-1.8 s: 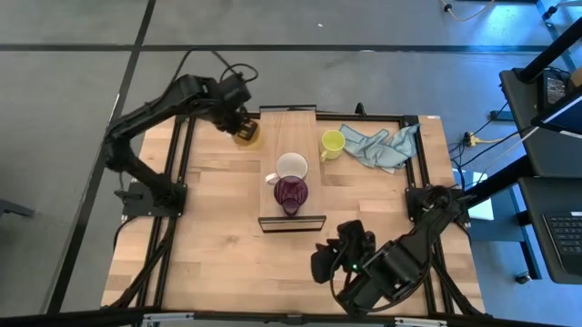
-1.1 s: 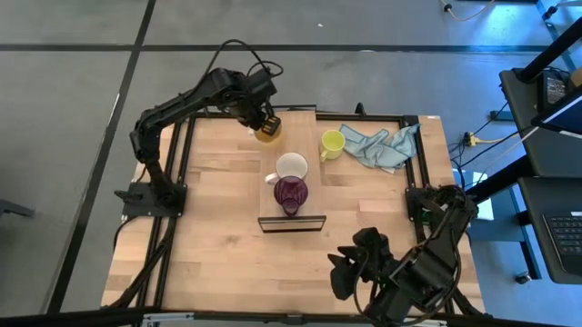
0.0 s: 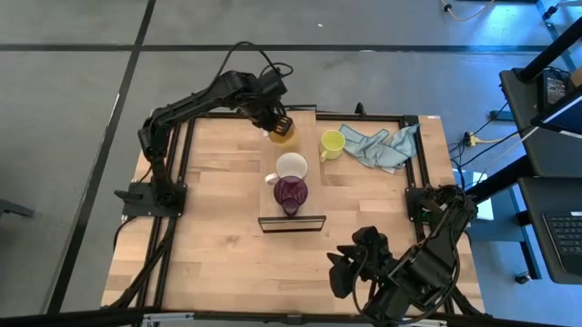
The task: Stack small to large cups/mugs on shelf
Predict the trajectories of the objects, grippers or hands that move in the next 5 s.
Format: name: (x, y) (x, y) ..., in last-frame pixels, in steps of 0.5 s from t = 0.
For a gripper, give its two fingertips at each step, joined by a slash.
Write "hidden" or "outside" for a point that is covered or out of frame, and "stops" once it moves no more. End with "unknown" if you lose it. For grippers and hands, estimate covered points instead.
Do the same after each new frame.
white mug with orange interior: (280, 134) (284, 138) (285, 139) (286, 141) stops
robot's left gripper: (275, 129)/(275, 130) (277, 133)/(278, 133) (280, 137)/(281, 137) stops

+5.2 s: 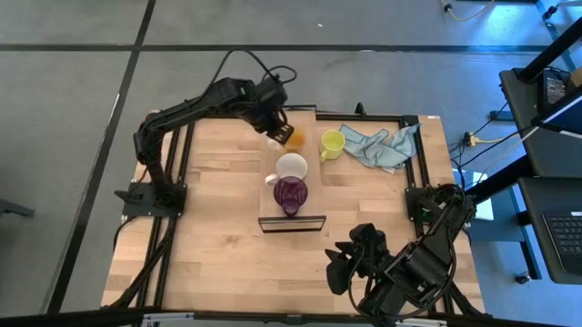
lime green mug: (332, 144) (332, 144) (332, 144) (332, 144) (332, 144) (332, 144) (332, 144) (333, 144) (336, 144) (333, 136) (323, 117)
robot's left gripper: (277, 132)/(280, 134) (266, 123)/(270, 126) (243, 138)/(246, 142) (245, 133)/(246, 137) (243, 115)/(244, 116) (249, 106)/(250, 107) stops
robot's right gripper: (326, 252)/(335, 246) (322, 222)/(332, 216) (342, 137)/(352, 132) (337, 145)/(347, 143) (344, 139)/(353, 139) (339, 139)/(347, 139) (338, 140)/(345, 139) (336, 135)/(343, 132) (340, 138)/(345, 136) (342, 137)/(343, 137) (355, 114)/(356, 114)

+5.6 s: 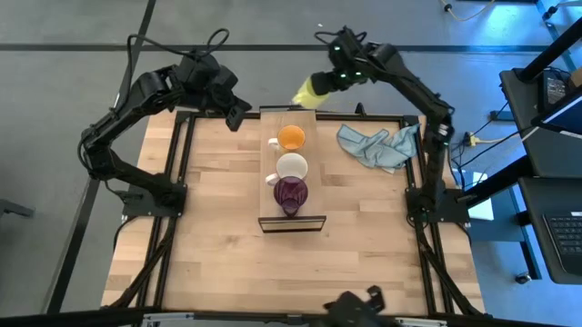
lime green mug: (311, 93) (293, 107) (289, 116) stops
robot's left gripper: (250, 107)/(251, 108) (250, 111)/(251, 112) (249, 116)/(250, 118) (251, 121)/(252, 122) (250, 122)/(251, 123) (248, 124)/(249, 125) (251, 129)/(251, 130) (259, 137)/(260, 139) (260, 137)/(260, 139) (258, 137)/(259, 138) (264, 137)/(264, 138)
robot's right gripper: (324, 87)/(325, 87) (303, 104)/(303, 104) (300, 112)/(300, 112) (301, 115)/(303, 115) (296, 115)/(298, 115) (296, 115)/(298, 115) (293, 114)/(295, 114) (296, 113)/(299, 113) (294, 111)/(297, 111) (292, 111)/(298, 110) (293, 103)/(300, 101)

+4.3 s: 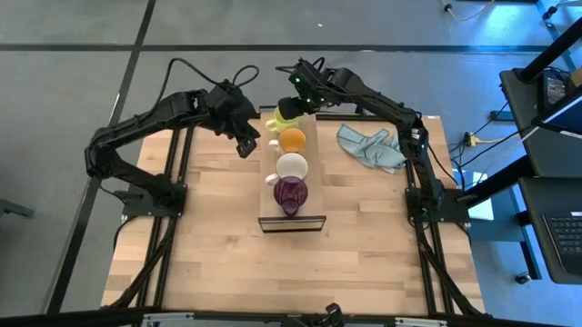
robot's left gripper: (259, 135)/(260, 136) (260, 142)/(261, 143) (261, 132)/(262, 133) (264, 131)/(265, 132) (269, 129)/(270, 130) (268, 126)/(269, 127) (260, 119)/(261, 120) (262, 116)/(263, 117) (266, 117)/(267, 118) (264, 115)/(265, 116) (245, 102)/(246, 103)
robot's right gripper: (293, 111)/(298, 110) (292, 106)/(299, 105) (294, 96)/(301, 95) (294, 96)/(301, 95) (294, 97)/(301, 95) (296, 96)/(302, 94) (298, 94)/(304, 92) (298, 93)/(304, 92) (298, 94)/(305, 92) (298, 94)/(305, 93) (296, 90)/(302, 88)

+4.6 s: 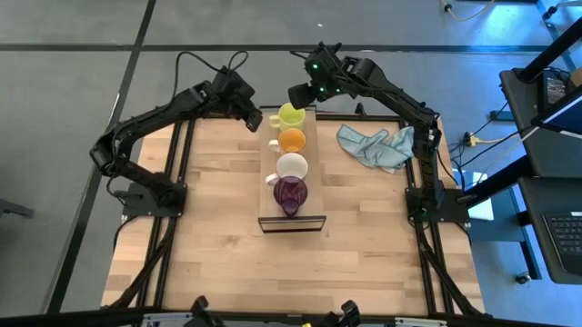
robot's left gripper: (262, 113)/(263, 114) (237, 97)/(238, 98) (194, 97)/(194, 99) (178, 129)/(177, 131) (165, 146)/(163, 148) (186, 149)/(185, 150) (204, 150)/(203, 151) (210, 157)/(209, 158) (168, 133)/(168, 135) (205, 147)/(206, 147) (195, 136)/(195, 137)
robot's right gripper: (299, 95)/(306, 93) (295, 91)/(301, 88) (278, 104)/(280, 98) (252, 166)/(253, 159) (313, 170)/(314, 163) (361, 175)/(358, 168) (382, 178)/(378, 172) (388, 178)/(384, 171) (388, 178)/(383, 172) (387, 178)/(383, 172) (387, 173)/(382, 167)

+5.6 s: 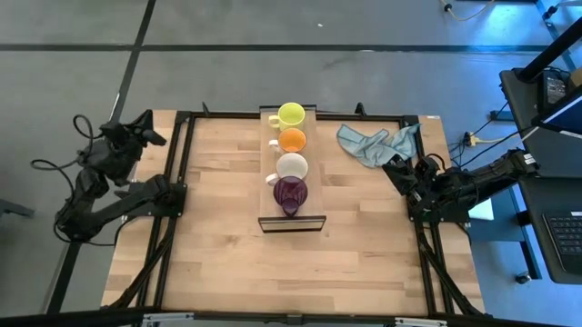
robot's left gripper: (152, 110)/(153, 110) (181, 109)/(181, 110) (204, 123)/(204, 124) (213, 131)/(213, 132) (221, 143)/(221, 144) (227, 169)/(226, 170) (227, 174)/(226, 175) stops

